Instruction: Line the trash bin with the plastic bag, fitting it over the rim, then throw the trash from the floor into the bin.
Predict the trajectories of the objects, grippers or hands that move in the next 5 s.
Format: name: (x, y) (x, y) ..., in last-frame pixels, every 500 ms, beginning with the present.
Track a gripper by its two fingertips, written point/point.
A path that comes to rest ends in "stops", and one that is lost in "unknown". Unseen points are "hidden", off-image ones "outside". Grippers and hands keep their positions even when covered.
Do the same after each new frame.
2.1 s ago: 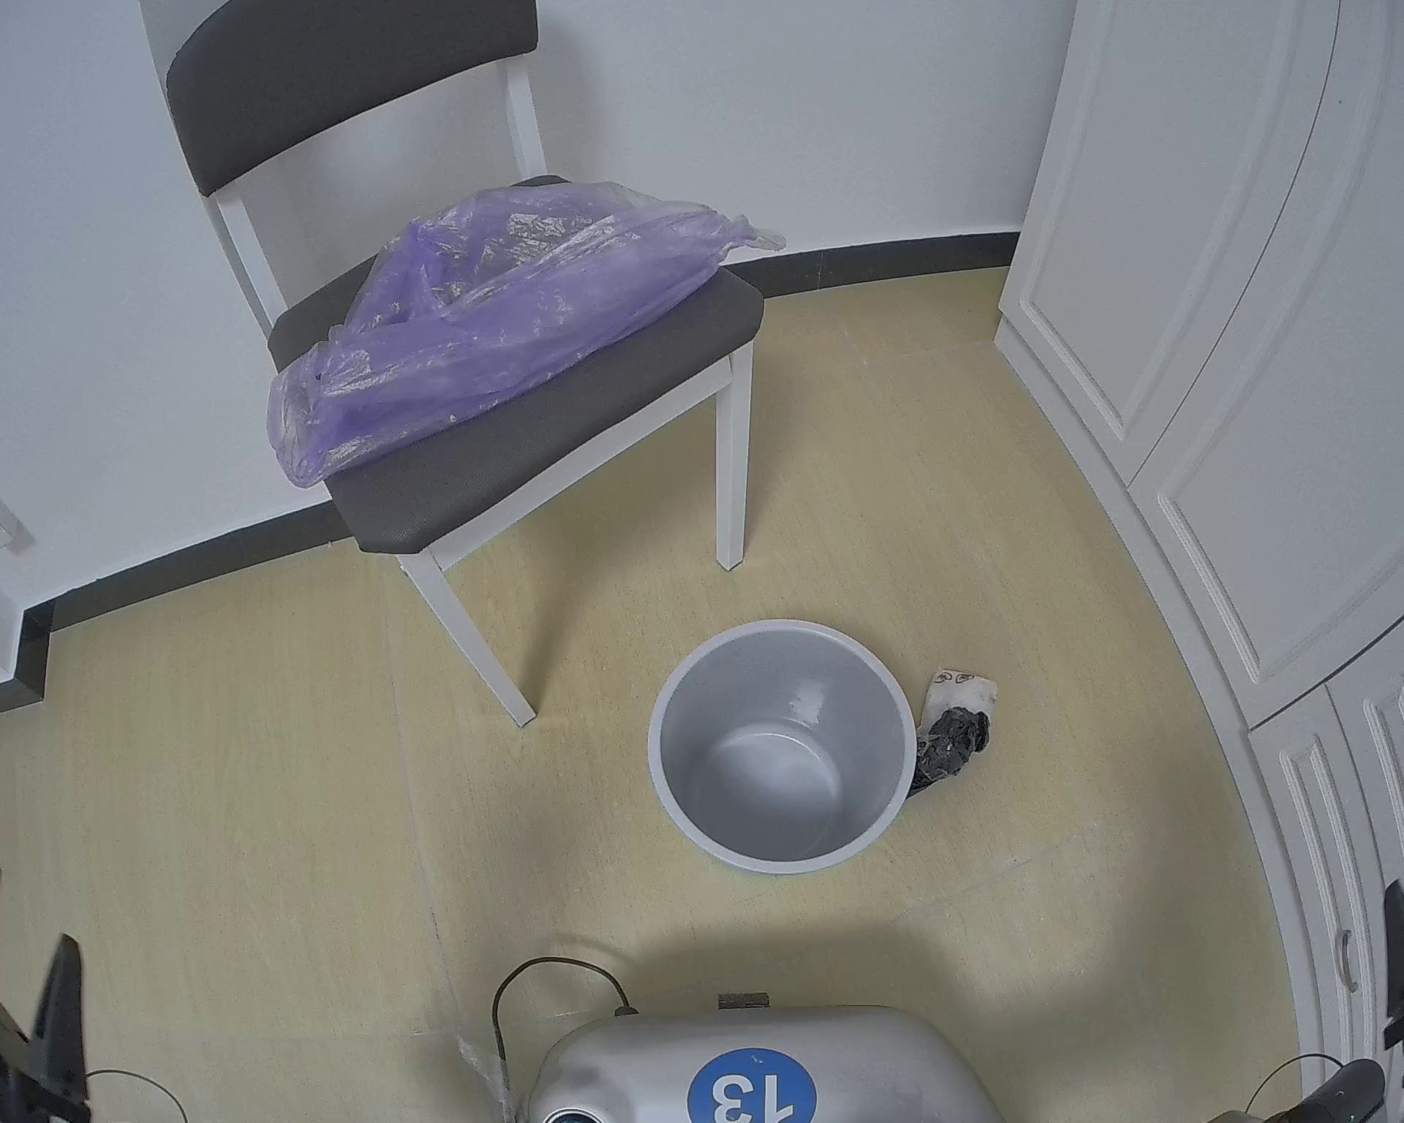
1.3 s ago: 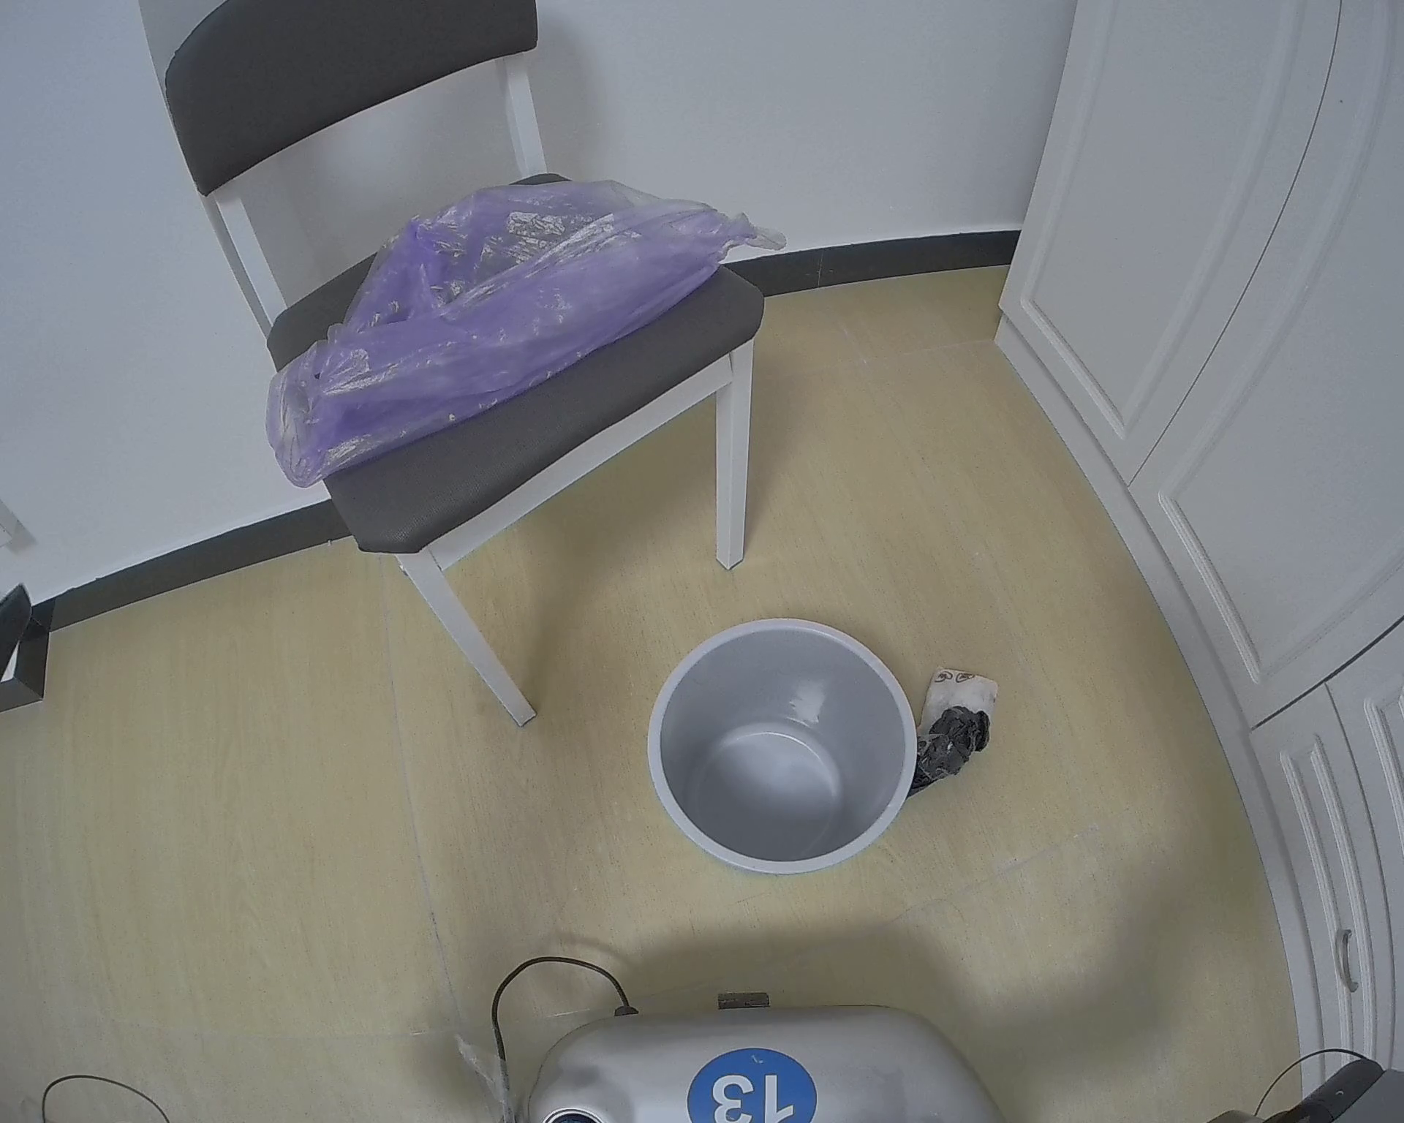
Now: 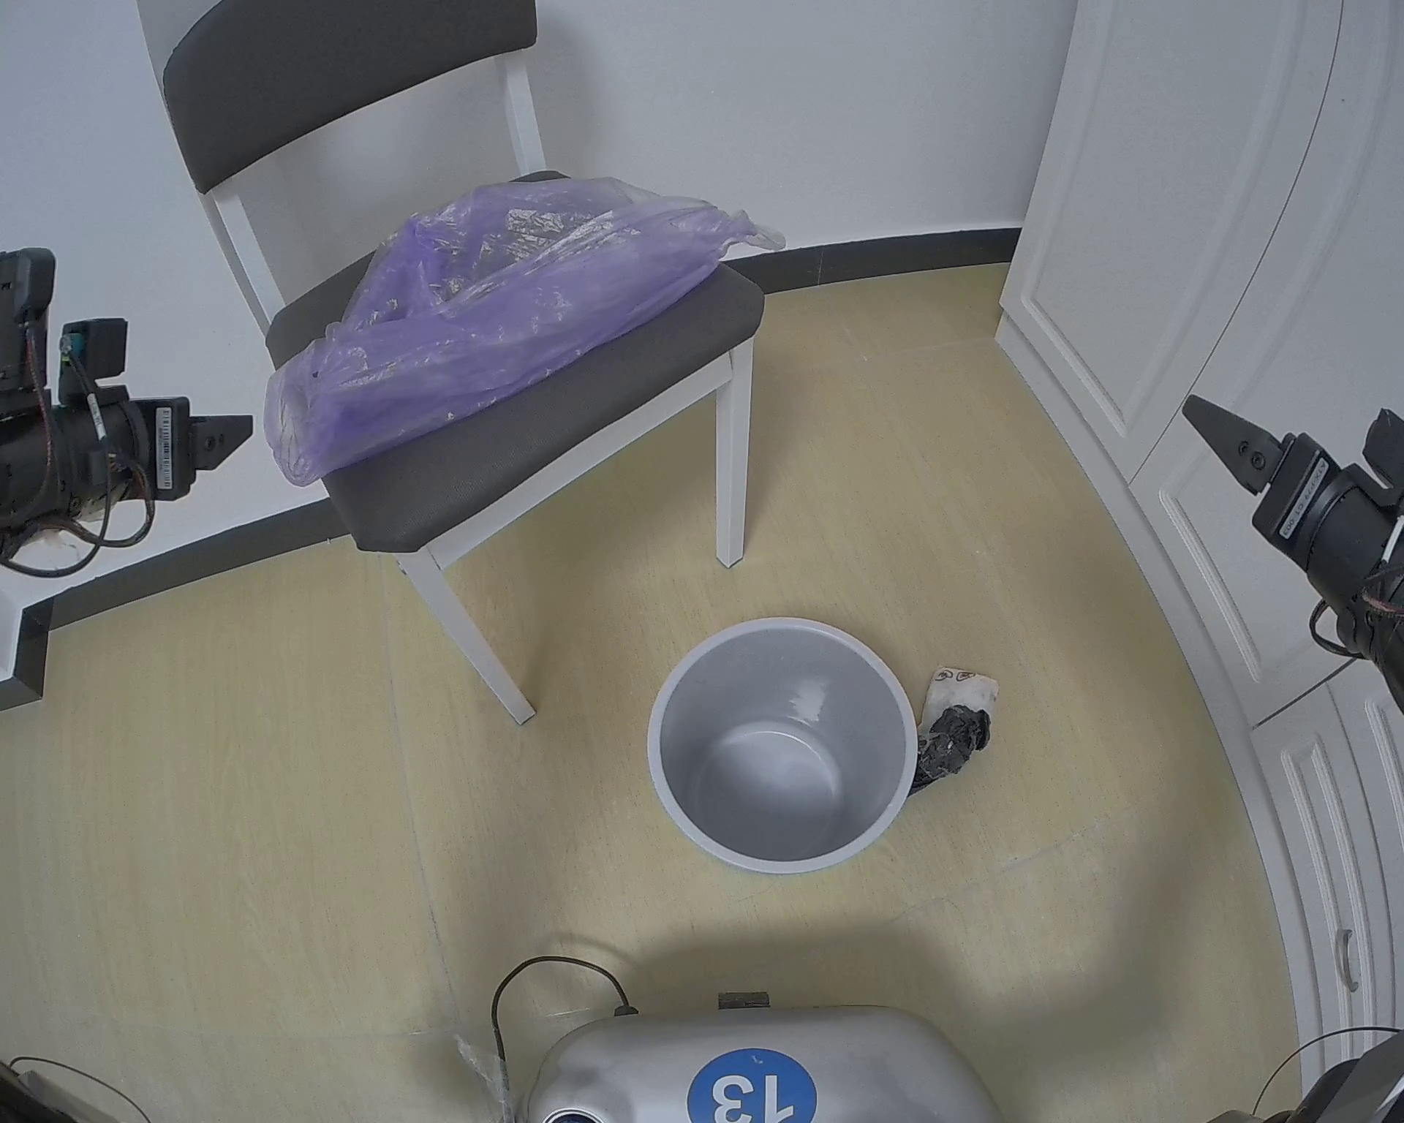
purple plastic bag: (502, 311) (502, 311) (503, 311) (505, 309) (507, 303) (520, 281) (548, 237) (603, 237) (682, 301) (706, 324) (716, 336)
robot's left gripper: (155, 428)/(260, 433) (222, 428)/(332, 444) (256, 407)/(363, 431) (263, 421)/(353, 440) (308, 404)/(314, 405) (327, 272)/(334, 272) (417, 143)/(425, 144) (532, 61)/(543, 61) (539, 21)/(551, 20) outside outside
robot's right gripper: (1194, 406)/(1270, 473) (1175, 431)/(1254, 492) (1175, 426)/(1251, 492) (1162, 437)/(1240, 502) (1141, 457)/(1221, 516) (1109, 496)/(1195, 543) (1080, 533)/(1170, 566) (1066, 557)/(1158, 585) (1065, 568)/(1156, 594) (996, 642)/(1093, 655) (916, 659)/(993, 683)

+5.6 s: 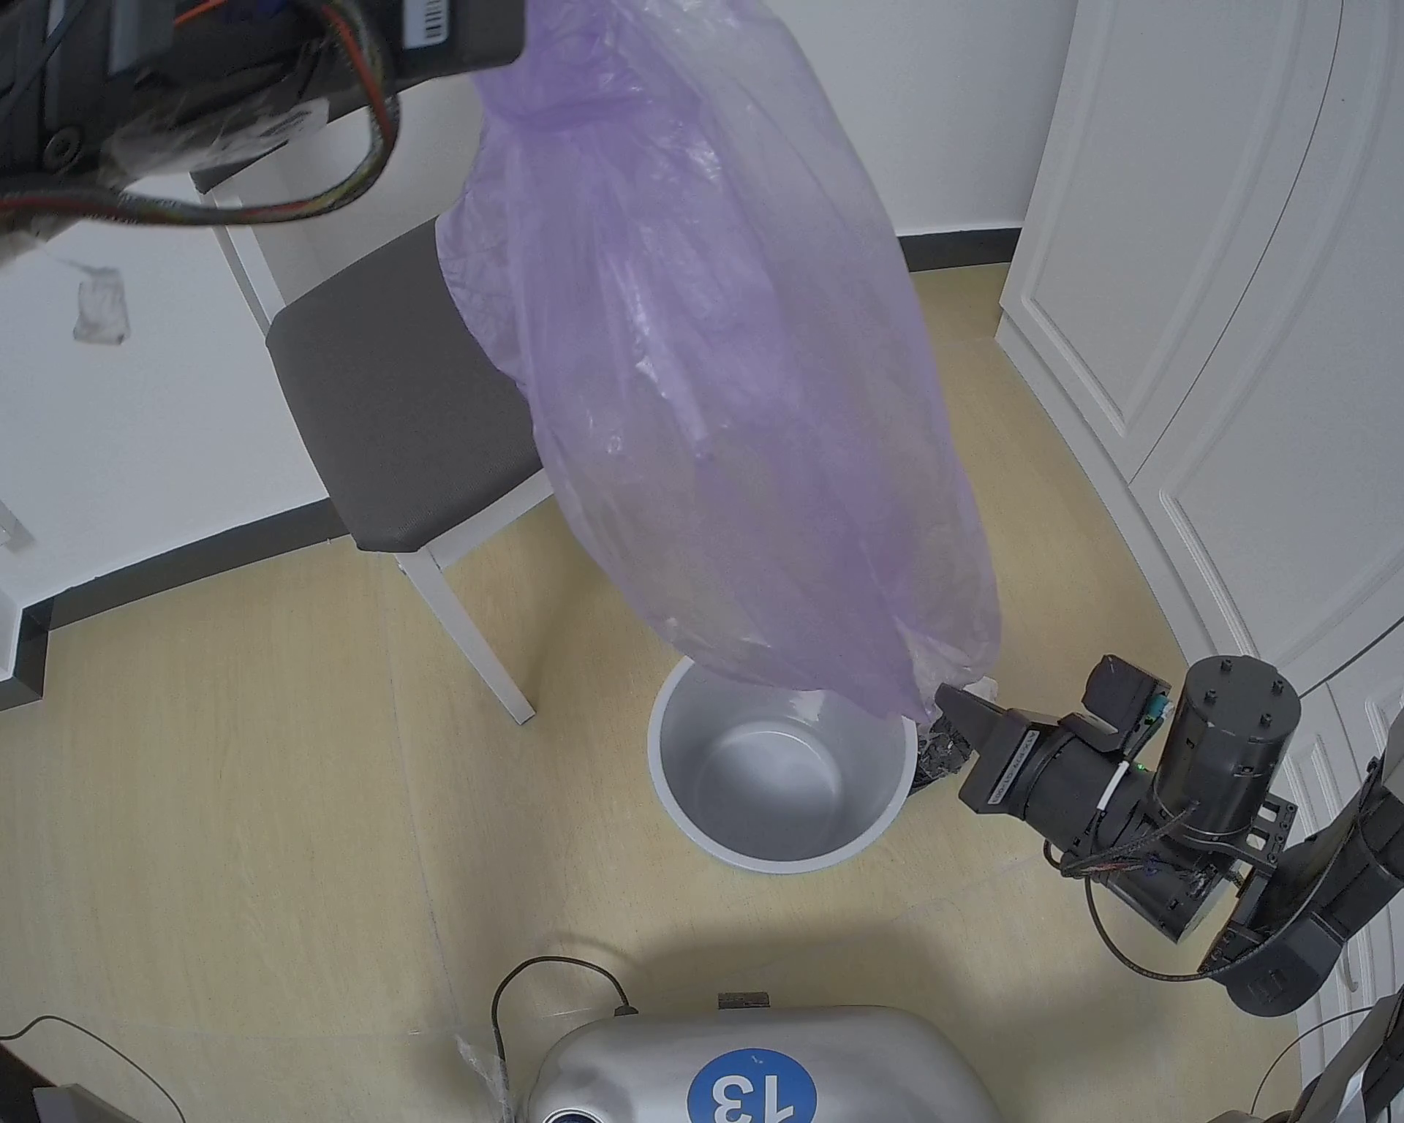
purple plastic bag: (728, 351) (702, 465) (724, 560) (790, 682) (812, 708) (818, 733) (789, 741) (762, 730) (767, 723) (786, 731) (809, 737)
robot's left gripper: outside (468, 247)/(479, 252) (488, 400)/(498, 404) (577, 523)/(586, 527) (669, 590)/(677, 593) (754, 641)/(761, 645) (643, 649)/(650, 651) (665, 624)/(672, 626) (699, 629)/(706, 632) (720, 636)/(727, 638) (726, 620)/(733, 621)
robot's right gripper: (944, 694)/(949, 695) (994, 710)/(999, 710) (1064, 701)/(1069, 700) (1068, 708)/(1072, 707) (979, 715)/(984, 714) (925, 743)/(929, 741) (837, 749)/(841, 747) (813, 749)/(818, 748) (783, 724)/(787, 723) (838, 741)/(842, 740) (958, 750)/(962, 748)

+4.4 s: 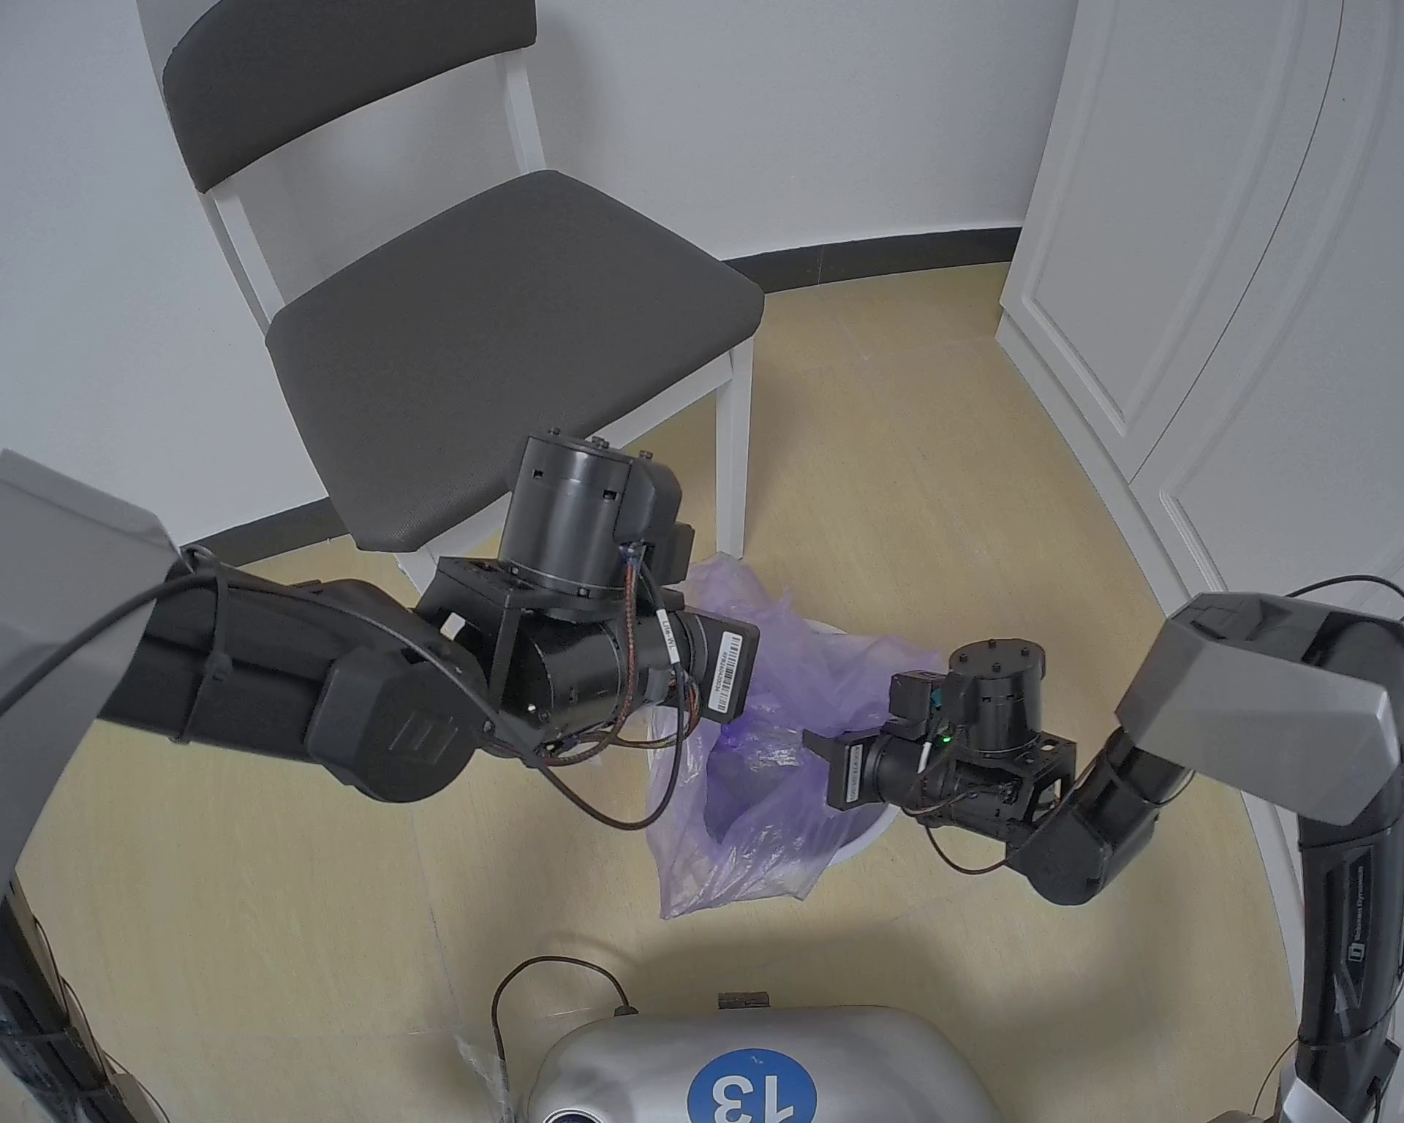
purple plastic bag: (781, 730) (807, 735) (816, 744) (814, 759) (811, 753) (807, 756) stops
robot's left gripper: (718, 635)/(726, 638) (723, 621)/(729, 623) (673, 618)/(679, 619) (647, 641)/(653, 641) (655, 615)/(660, 615) (645, 650)/(650, 650) (638, 659)/(643, 659) (636, 663)/(642, 663) (596, 665)/(689, 671) (583, 670)/(685, 677) (581, 664)/(683, 670)
robot's right gripper: (814, 737)/(818, 737) (944, 738)/(948, 736) (988, 796)/(992, 793) (981, 839)/(985, 836) (959, 875)/(962, 872) (948, 884)/(952, 881) (930, 889)/(965, 862) (949, 858)/(1030, 782) (843, 784)/(910, 684) (795, 767)/(843, 665) (831, 678)/(834, 673)

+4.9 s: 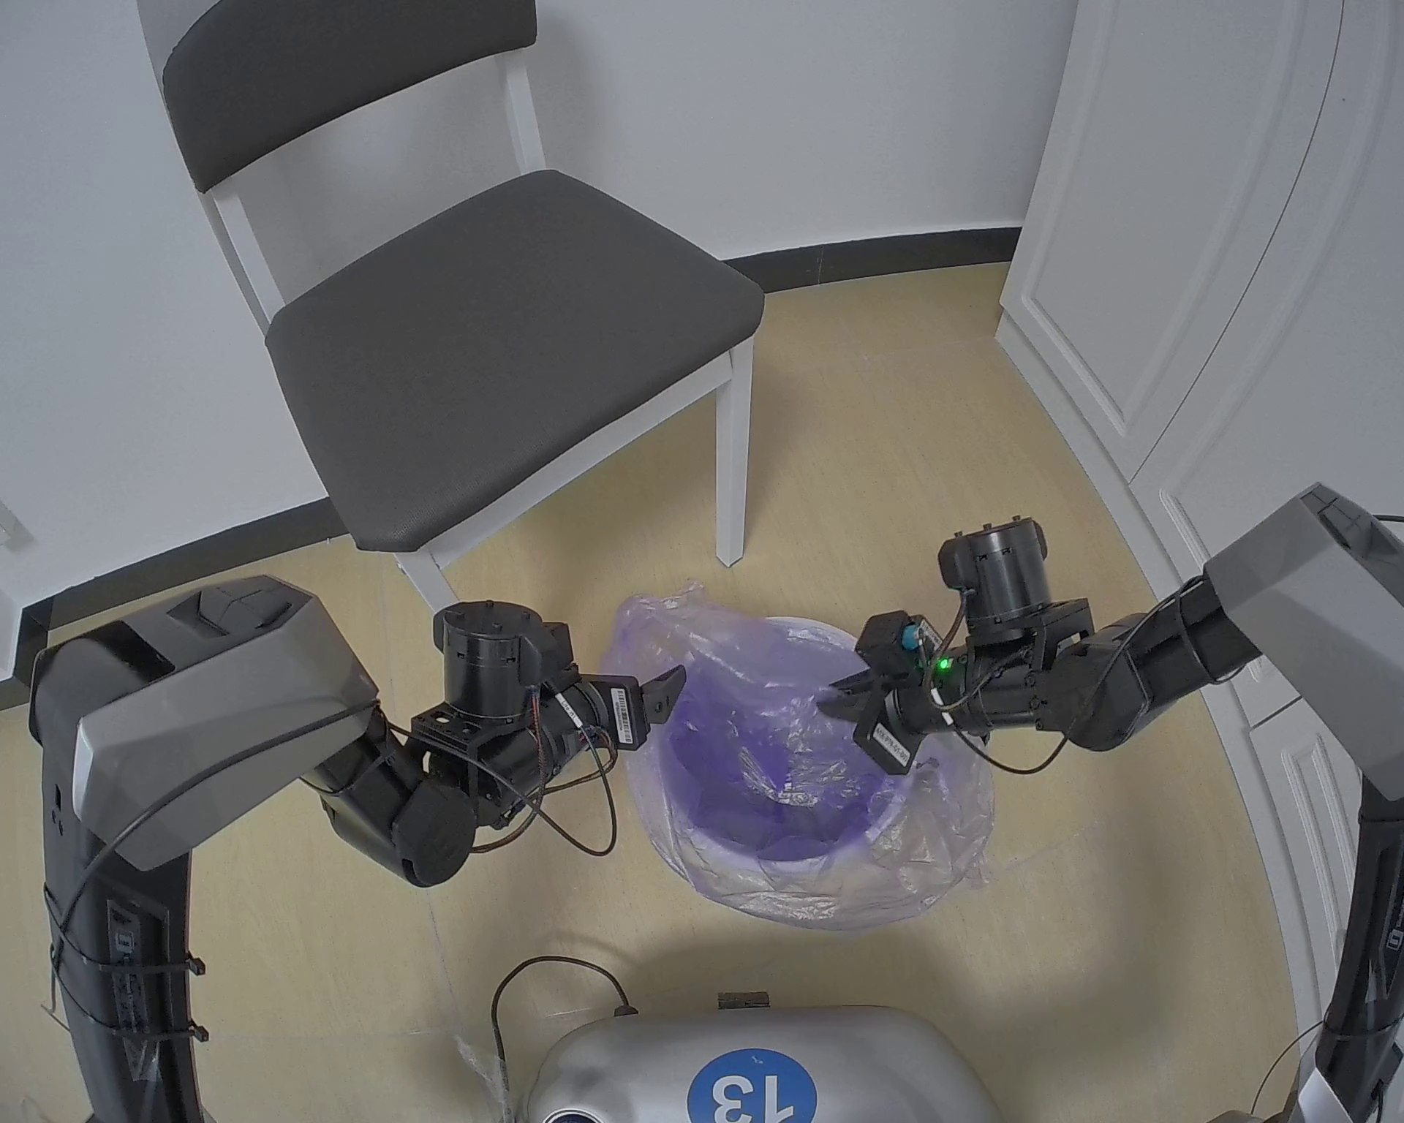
purple plastic bag: (801, 763) (803, 739) (804, 740) (805, 741) (803, 735) (801, 726) (792, 761) stops
robot's left gripper: (581, 670)/(682, 676) (590, 629)/(691, 633) (595, 623)/(693, 626) (598, 634)/(700, 647) (588, 585)/(685, 599) (589, 583)/(682, 593) (572, 624)/(663, 633) (555, 648)/(652, 659) (540, 693)/(638, 713) (556, 723)/(657, 753) (550, 765)/(650, 798)
robot's right gripper: (827, 693)/(830, 688) (821, 600)/(824, 596) (796, 628)/(849, 568) (872, 687)/(940, 614) (906, 684)/(976, 622) (906, 670)/(976, 621) (904, 697)/(973, 651) (926, 714)/(995, 657) (937, 831)/(1005, 754) (934, 874)/(1000, 796) (911, 823)/(983, 750)

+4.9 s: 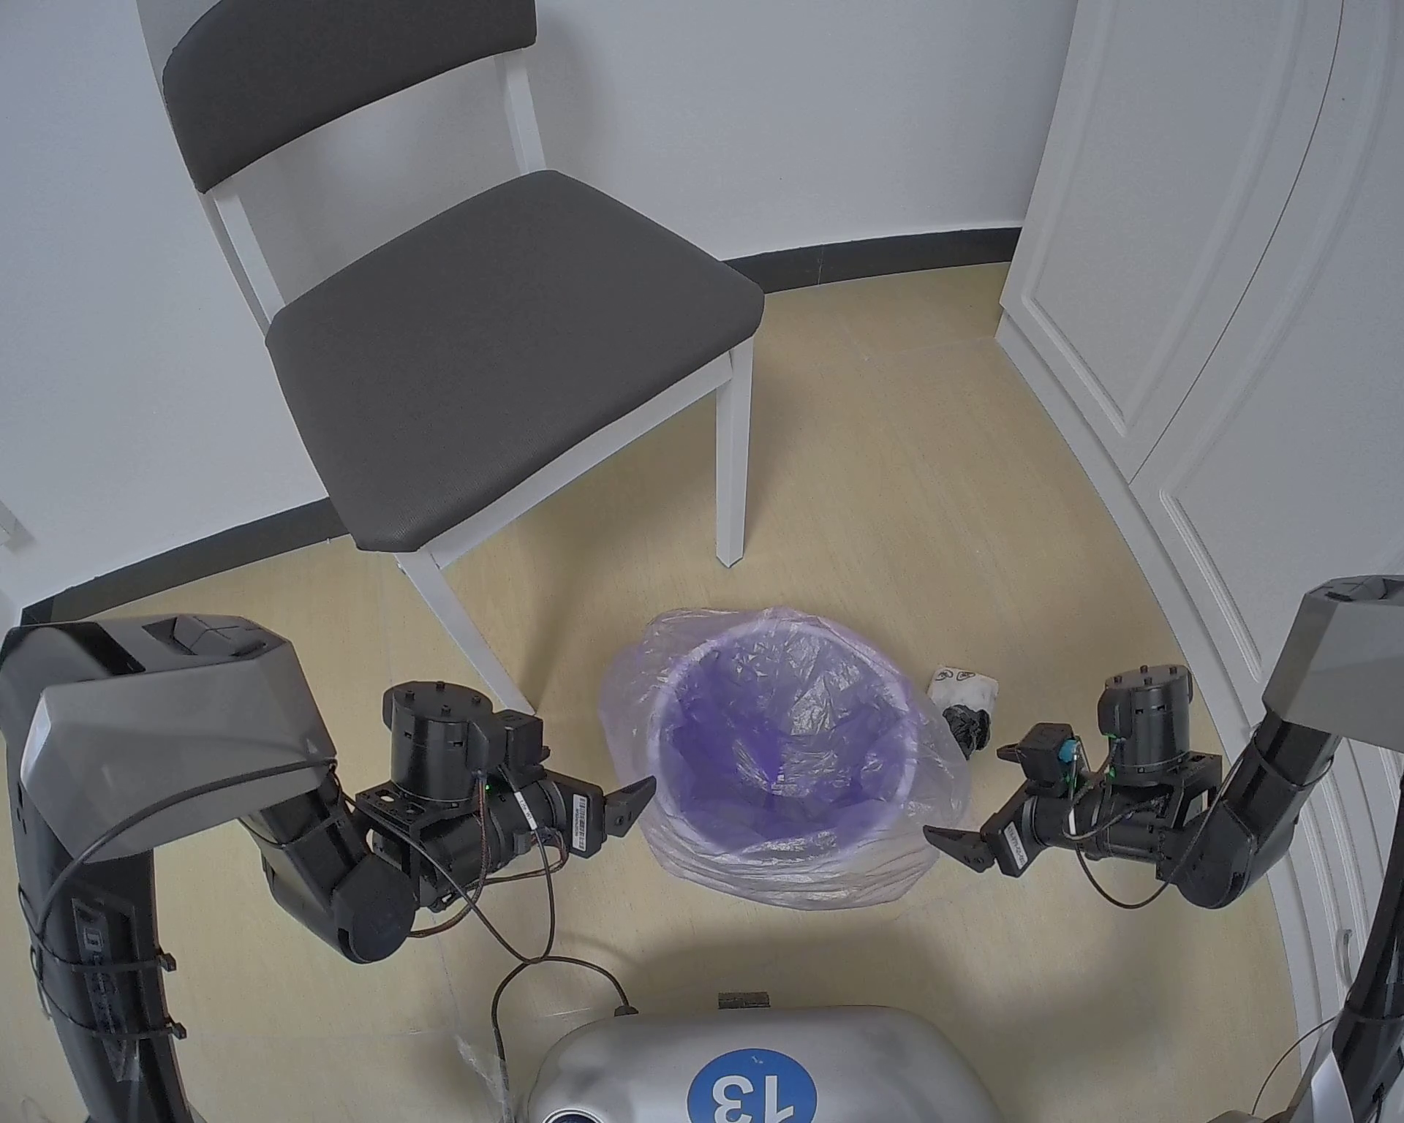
robot's left gripper: (551, 759)/(651, 792) (538, 785)/(633, 821) (546, 786)/(637, 818) (573, 783)/(660, 810) (543, 799)/(634, 830) (518, 780)/(615, 813) (519, 731)/(617, 762) (531, 737)/(621, 764) (566, 726)/(649, 748) (573, 748)/(654, 768) (528, 768)/(618, 794)
robot's right gripper: (924, 829)/(995, 757) (908, 851)/(976, 775) (895, 870)/(963, 801) (899, 852)/(965, 792) (942, 853)/(1008, 787) (937, 803)/(1007, 735) (901, 799)/(970, 741) (887, 815)/(957, 762) (884, 813)/(955, 760) (879, 808)/(948, 757) (931, 820)/(1000, 761)

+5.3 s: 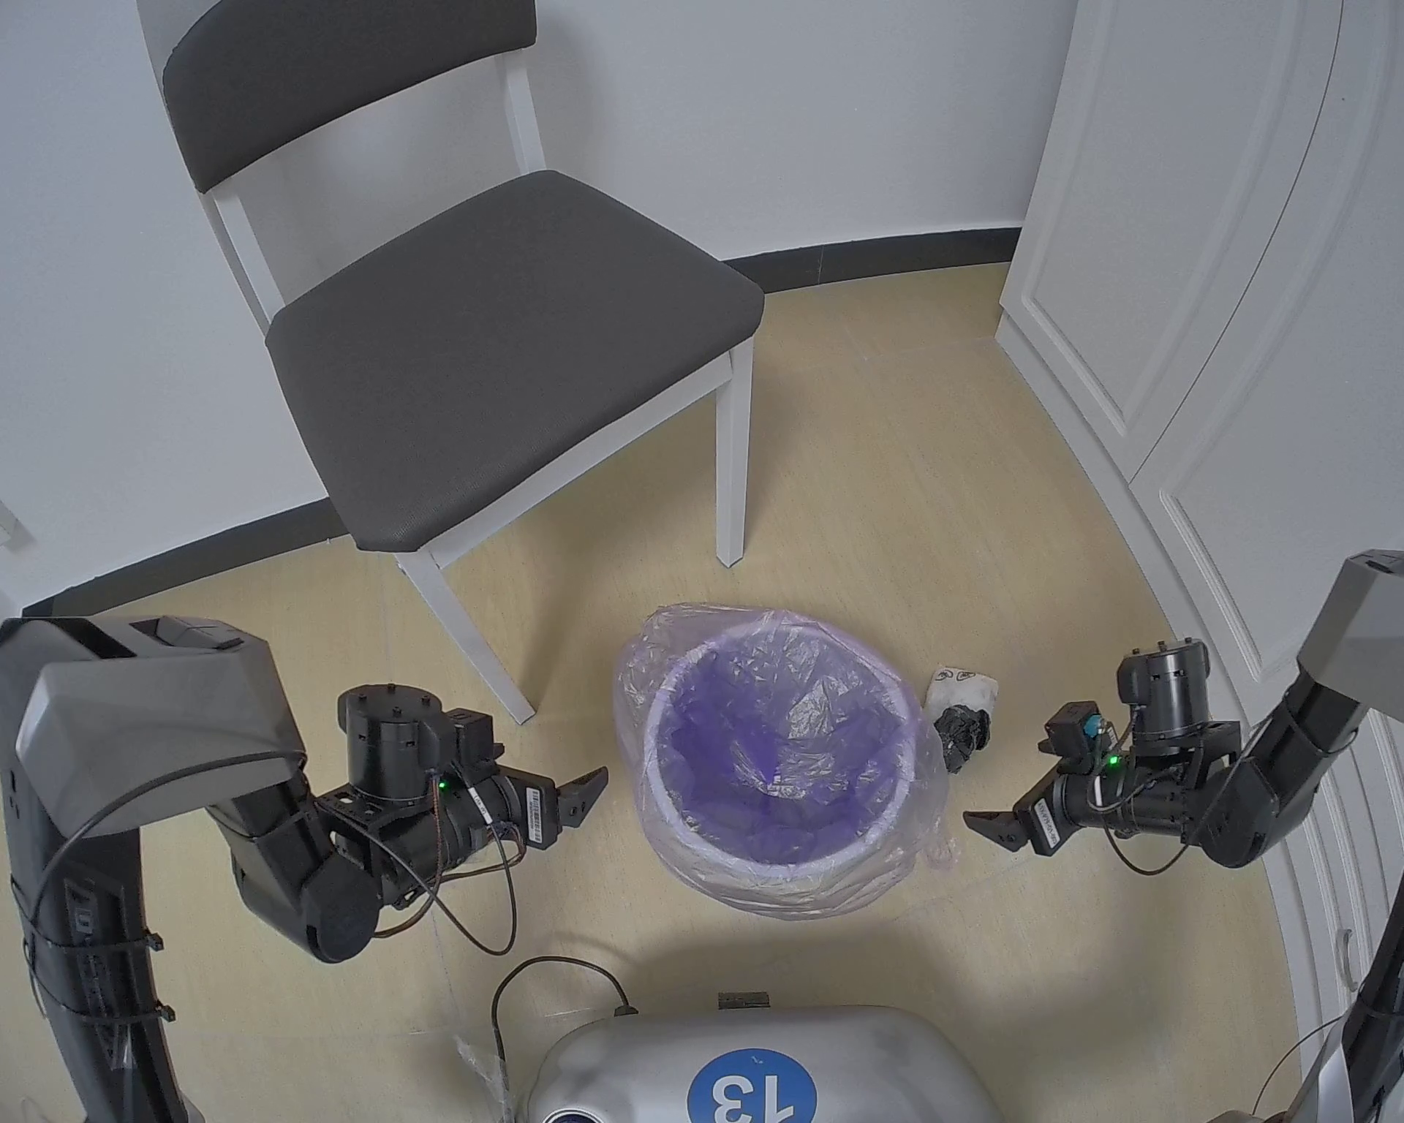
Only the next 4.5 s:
robot's left gripper: (503, 752)/(602, 779) (464, 738)/(573, 774) (426, 682)/(539, 707) (403, 657)/(519, 679) (357, 677)/(472, 681) (342, 671)/(455, 662) (348, 679)/(460, 668) (355, 685)/(467, 676) (417, 734)/(530, 745) (488, 695)/(585, 693)
robot's right gripper: (972, 807)/(1045, 741) (1018, 701)/(1108, 648) (1049, 626)/(1145, 582) (1040, 670)/(1132, 615) (1011, 807)/(1062, 722) (935, 835)/(975, 753) (891, 788)/(897, 777) (885, 777)/(887, 773) (894, 814)/(935, 740) (964, 727)/(1035, 677)

